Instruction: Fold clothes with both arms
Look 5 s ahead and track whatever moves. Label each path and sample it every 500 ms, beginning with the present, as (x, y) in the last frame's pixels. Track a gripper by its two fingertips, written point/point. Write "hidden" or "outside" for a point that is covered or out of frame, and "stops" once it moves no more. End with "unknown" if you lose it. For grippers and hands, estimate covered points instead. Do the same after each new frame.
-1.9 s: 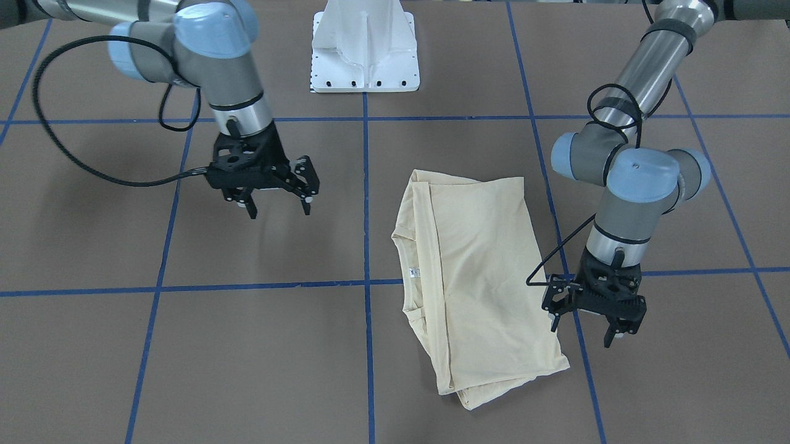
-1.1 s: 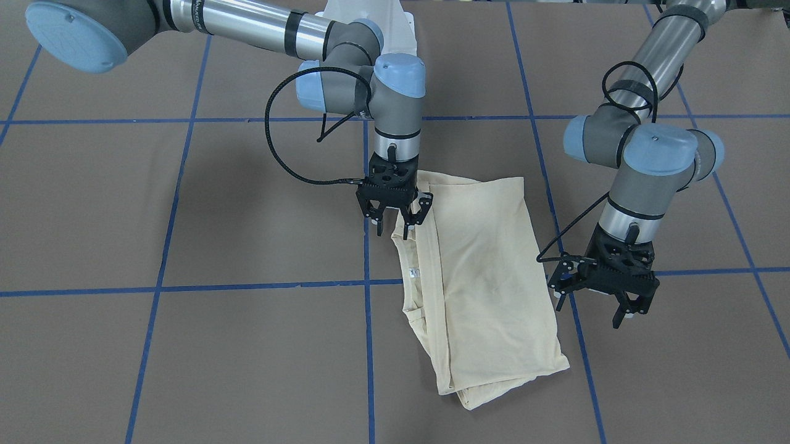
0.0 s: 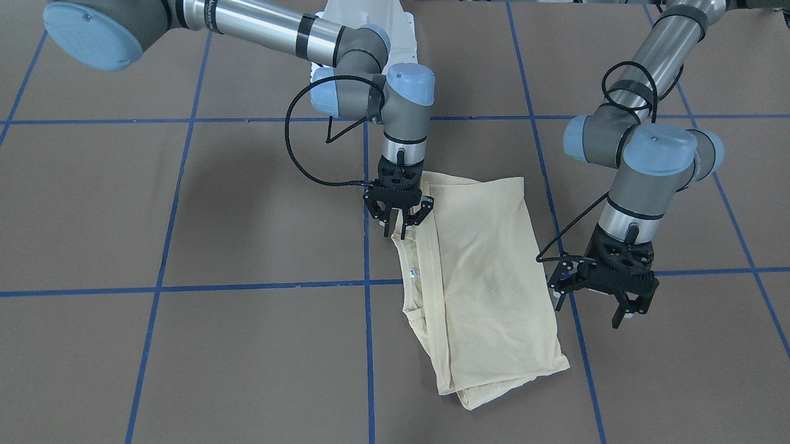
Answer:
cream shirt: (478, 284) (466, 277) (449, 268) (406, 240) (400, 236) (400, 236) (400, 236) (398, 236) stops
robot's right gripper: (404, 238)/(387, 235) (399, 235)/(399, 234) (357, 212)/(357, 212) (324, 182)/(323, 182) (334, 184)/(313, 184) (374, 211)/(331, 207) (370, 225)/(329, 221) (361, 228)/(320, 224) (339, 236)/(296, 233) (287, 229)/(242, 228) (321, 205)/(276, 204)

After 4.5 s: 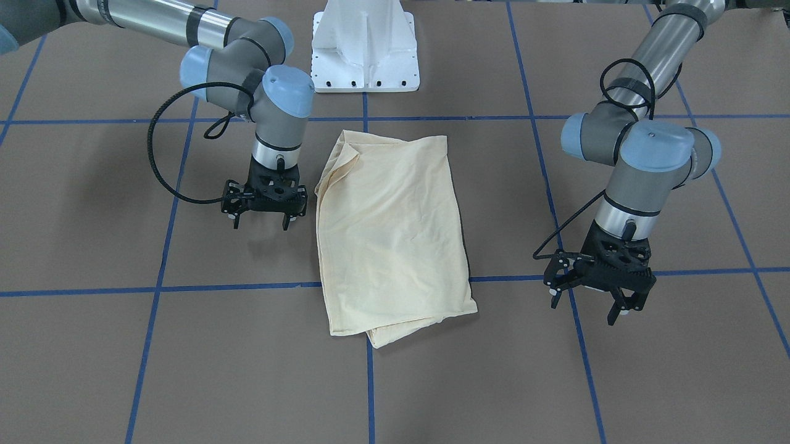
robot's left gripper: (607, 321)/(555, 306) (607, 321)/(555, 305) (607, 321)/(555, 305) (607, 321)/(555, 305) (606, 320)/(553, 304) (587, 301)/(537, 285) (531, 218)/(489, 204) (483, 173)/(446, 166) (461, 153)/(427, 149) (449, 149)/(424, 145) (442, 147)/(425, 145)
robot's right gripper: (284, 228)/(239, 227) (330, 201)/(285, 200) (371, 164)/(330, 159) (358, 157)/(320, 149) (324, 154)/(284, 146) (319, 141)/(276, 137) (323, 137)/(280, 139) (303, 145)/(257, 149) (287, 149)/(242, 156) stops

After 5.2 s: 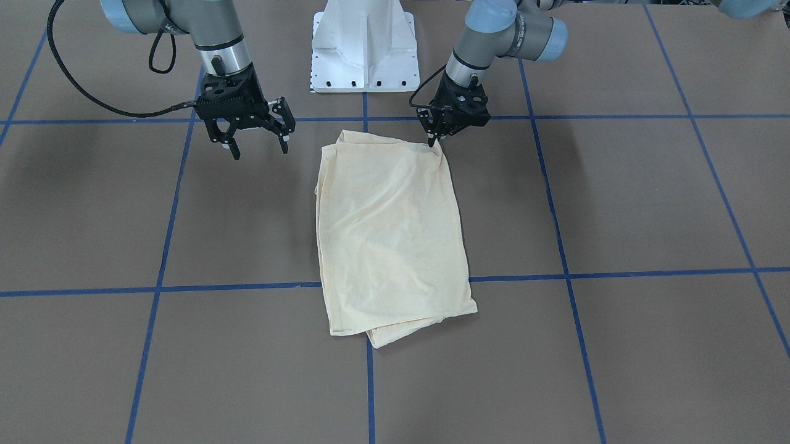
cream shirt: (393, 237) (393, 237) (393, 237) (393, 237) (393, 237) (393, 237) (392, 237) (392, 237) (392, 237) (388, 229) (381, 211)
robot's left gripper: (432, 145)/(431, 145) (430, 144)/(429, 144) (429, 144)/(428, 144) (428, 145)/(427, 145) (429, 145)/(428, 145) (429, 146)/(428, 145) (428, 145)/(427, 145) (428, 145)/(427, 145) (427, 145)/(426, 145) (419, 125)/(418, 125) (413, 76)/(412, 76)
robot's right gripper: (286, 153)/(242, 159) (317, 161)/(275, 163) (343, 147)/(308, 142) (356, 140)/(322, 134) (356, 141)/(325, 135) (362, 149)/(333, 142) (360, 155)/(335, 148) (356, 155)/(341, 150) (350, 153)/(348, 152) (340, 134)/(339, 134) (329, 92)/(327, 92)

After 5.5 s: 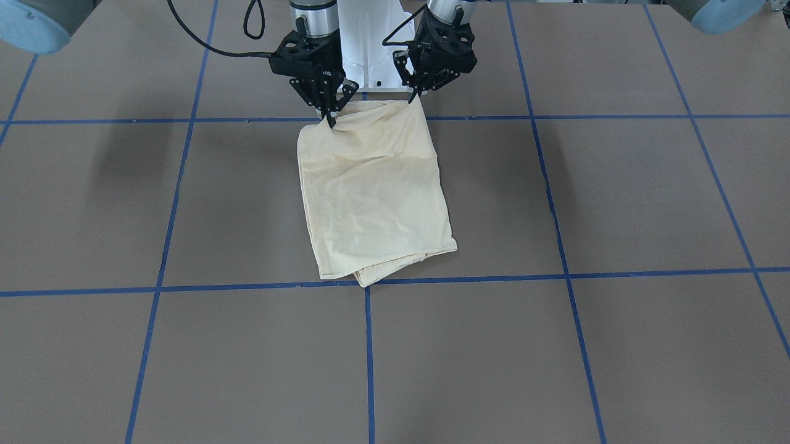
cream shirt: (374, 192) (379, 219) (381, 229) stops
robot's left gripper: (413, 103)/(412, 103) (435, 174)/(434, 174) (450, 222)/(449, 222) (464, 253)/(451, 251) (505, 245)/(458, 232) (592, 222)/(541, 205) outside/(731, 169) outside outside outside outside
robot's right gripper: (331, 126)/(329, 126) (342, 201)/(340, 200) (358, 242)/(355, 242) (361, 263)/(340, 260) (377, 259)/(328, 254) (303, 242)/(247, 241) (84, 209)/(15, 219) outside outside outside outside

